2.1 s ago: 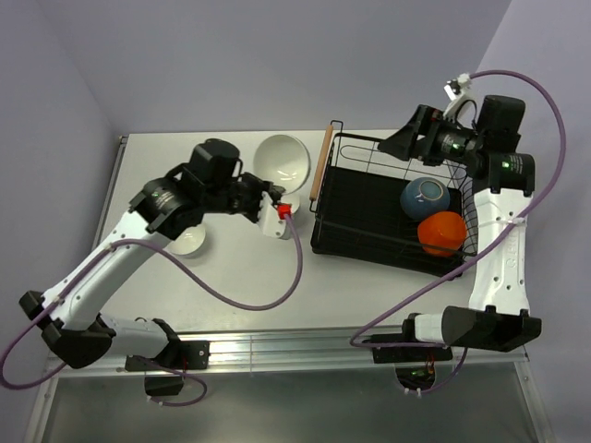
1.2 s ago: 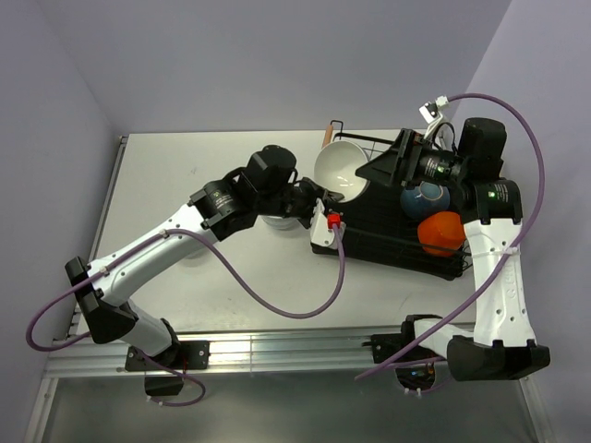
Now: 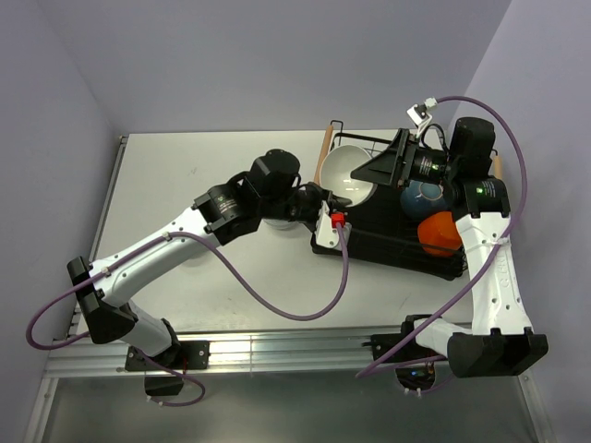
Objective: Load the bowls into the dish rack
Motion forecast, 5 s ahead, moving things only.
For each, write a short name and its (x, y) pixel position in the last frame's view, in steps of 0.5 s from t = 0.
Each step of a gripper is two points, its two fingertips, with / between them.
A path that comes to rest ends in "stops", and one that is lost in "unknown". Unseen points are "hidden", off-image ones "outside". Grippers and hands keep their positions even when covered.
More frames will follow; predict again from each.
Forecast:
white bowl: (348, 175) (352, 173) (371, 163) (387, 165) (399, 171) (394, 175) (383, 184) (370, 197) (369, 201) (368, 204) (367, 208)
robot's left gripper: (350, 205)/(350, 205) (350, 192)/(346, 212) (344, 176)/(342, 219) (297, 130)/(316, 166) (268, 138)/(292, 166) (247, 133)/(274, 154) stops
robot's right gripper: (351, 173)/(358, 176) (356, 169)/(362, 174) (373, 156)/(384, 161) (386, 163)/(406, 166) (384, 172)/(409, 170) (379, 178)/(403, 170) (372, 186)/(394, 174) (355, 203)/(374, 186) (361, 207)/(379, 188) (357, 215)/(377, 192) (354, 219)/(374, 196)

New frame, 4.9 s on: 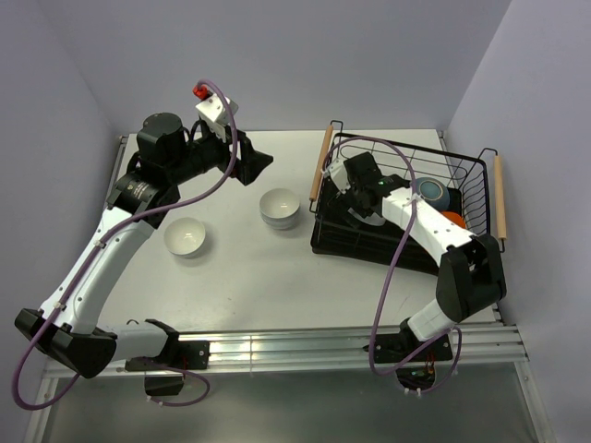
white bowl: (368, 207) (366, 211) (361, 220) (360, 221) (360, 221) (346, 219) (343, 219) (342, 219) (340, 222) (339, 227) (339, 227)
robot's left gripper: (245, 135)/(272, 157) (245, 135)/(272, 157) (245, 135)/(272, 157) (247, 139)/(273, 160) (243, 141)/(268, 159) (232, 143)/(257, 157) (220, 149)/(245, 159) (217, 154)/(241, 162) (217, 153)/(240, 161) (213, 157)/(237, 165) (156, 190)/(184, 191)
robot's right gripper: (355, 219)/(375, 196) (350, 222)/(370, 198) (344, 218)/(364, 196) (385, 190)/(390, 187) (387, 216)/(389, 214) (369, 220)/(371, 218) (361, 227)/(364, 224) (367, 189)/(367, 189) (352, 202)/(352, 202) (352, 210)/(352, 210) (355, 194)/(372, 186)

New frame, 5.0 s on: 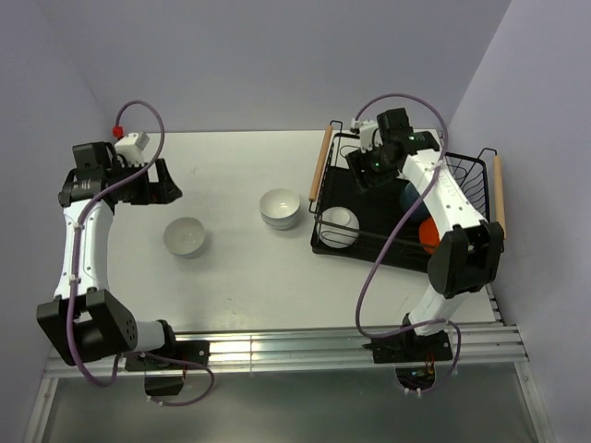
white bowl: (186, 238) (185, 238) (181, 238) (190, 209) (217, 132) (265, 138) (298, 149) (307, 153) (310, 152) (313, 153) (334, 151)
robot's left gripper: (153, 194)/(181, 194) (152, 232)/(173, 230) (168, 241)/(170, 240) (174, 214)/(175, 214) (203, 127)/(204, 127) (261, 137)/(261, 137) (291, 152)/(291, 152) (297, 153)/(297, 153) (302, 151)/(303, 151) (302, 154)/(304, 153) (297, 153)/(315, 150)
robot's right gripper: (355, 191)/(375, 182) (364, 169)/(394, 157) (358, 186)/(387, 178) (355, 174)/(383, 170) (352, 152)/(378, 148) (341, 150)/(359, 151) (317, 163)/(334, 163) (313, 159)/(330, 161) (312, 158)/(329, 161) (313, 160)/(326, 163) (333, 155)/(346, 159)

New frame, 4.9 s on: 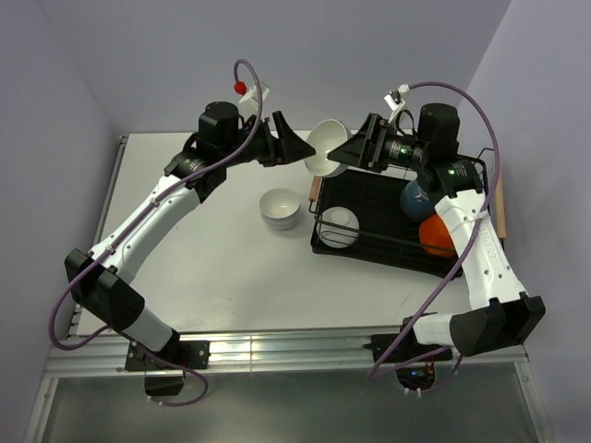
white bowl: (339, 227) (339, 227) (339, 227) (339, 227) (339, 227) (339, 227) (339, 227) (339, 227) (338, 229) (338, 235) (338, 244)
white bowl: (328, 149) (381, 172) (413, 202) (404, 215) (405, 211) (402, 213) (399, 214) (399, 216) (397, 217) (395, 220) (383, 226)
robot's left gripper: (298, 153)/(314, 150) (284, 146)/(308, 148) (269, 149)/(295, 154) (252, 143)/(279, 146) stops
robot's right gripper: (329, 154)/(343, 158) (376, 178)/(396, 180) (400, 209)/(426, 204) (391, 227)/(413, 211) (392, 222)/(410, 201) (392, 229)/(405, 206) (391, 229)/(403, 206) (392, 233)/(402, 209) (392, 236)/(405, 207) (395, 243)/(404, 213) (392, 238)/(400, 208)

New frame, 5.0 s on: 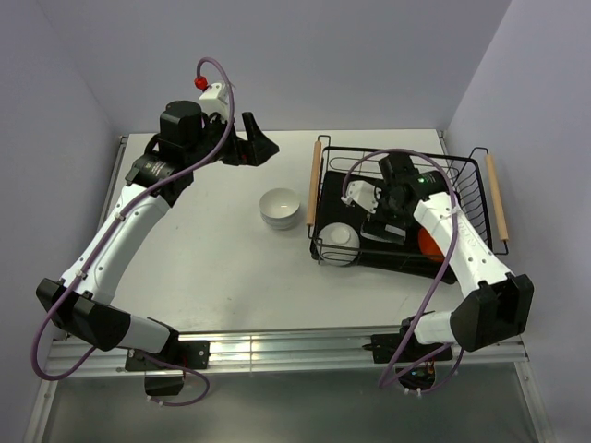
white bowl: (338, 244) (337, 241) (336, 240) (336, 239) (337, 237) (337, 235) (337, 231) stops
white bowl: (383, 225) (384, 237) (384, 244) (384, 243) (384, 241) stops
robot's left gripper: (250, 145)/(277, 147) (250, 145)/(277, 147) (290, 183)/(307, 183) (313, 196)/(320, 195) (318, 189)/(323, 188) (319, 186)/(324, 184) (318, 184)/(323, 183) (318, 177)/(323, 176) (317, 179)/(326, 178) (313, 187)/(328, 187) (269, 156)/(290, 157)
robot's right gripper: (392, 239)/(400, 209) (385, 232)/(395, 205) (396, 195)/(417, 174) (414, 199)/(438, 182) (417, 203)/(441, 186) (418, 206)/(442, 190) (417, 211)/(439, 194) (416, 212)/(439, 195) (415, 208)/(428, 199) (390, 205)/(396, 201) (382, 222)/(388, 219)

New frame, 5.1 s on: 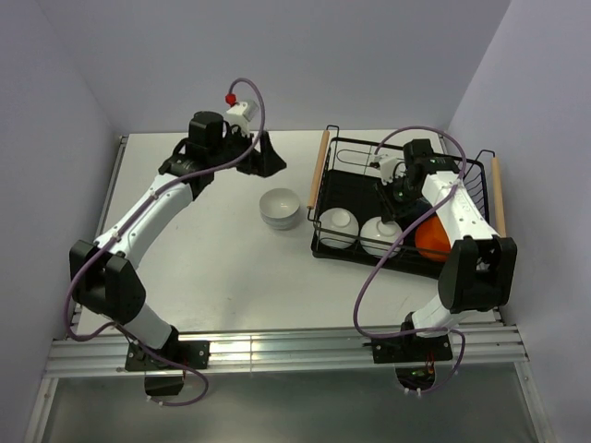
white bowl: (280, 207) (280, 207) (280, 207) (280, 207) (280, 204) (277, 178) (274, 155) (325, 161) (345, 165) (351, 166) (352, 166)
robot's left gripper: (265, 159)/(286, 165) (268, 192)/(271, 214) (279, 213)/(276, 231) (281, 216)/(280, 223) (279, 223)/(279, 223) (278, 199)/(278, 200) (279, 182)/(279, 183) (331, 187)/(331, 188) (352, 192)/(352, 193) (358, 193)/(358, 193) (360, 193)/(360, 194)
robot's right gripper: (382, 222)/(388, 219) (374, 218)/(388, 210) (381, 203)/(402, 192) (384, 203)/(405, 193) (383, 203)/(404, 193) (382, 186)/(405, 176) (374, 153)/(398, 153) (369, 144)/(386, 145) (351, 164)/(367, 170) (347, 173)/(360, 180) (352, 172)/(363, 179)

